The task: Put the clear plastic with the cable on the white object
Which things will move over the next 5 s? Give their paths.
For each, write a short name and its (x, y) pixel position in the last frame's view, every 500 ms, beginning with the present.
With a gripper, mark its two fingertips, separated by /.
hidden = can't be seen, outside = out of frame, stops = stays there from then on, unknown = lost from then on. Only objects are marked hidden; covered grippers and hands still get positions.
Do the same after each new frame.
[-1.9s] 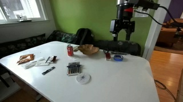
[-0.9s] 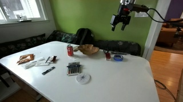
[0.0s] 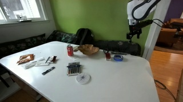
gripper: (138, 38)/(131, 42) (137, 38)/(130, 42) (135, 42)/(132, 45) (133, 42)/(131, 45) (123, 44)/(122, 47) (125, 47)/(126, 51) (123, 46)/(123, 50) (121, 48)/(121, 52) (121, 50)/(121, 54) (121, 52)/(121, 53) (120, 50)/(120, 50)

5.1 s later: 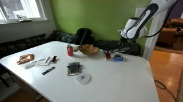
clear plastic bag with black cable: (119, 50) (115, 48) (113, 59) (115, 61) (106, 76) (102, 80) (106, 65) (101, 68) (98, 76) (90, 77) (81, 76)
gripper: (120, 49)/(120, 49) (117, 46)/(117, 46) (116, 56)/(116, 56) (117, 59)/(117, 59) (107, 71)/(108, 71) (105, 75)/(105, 75) (109, 61)/(109, 61) (105, 63)/(105, 63) (101, 72)/(101, 72) (97, 70)/(97, 70) (84, 68)/(84, 68)

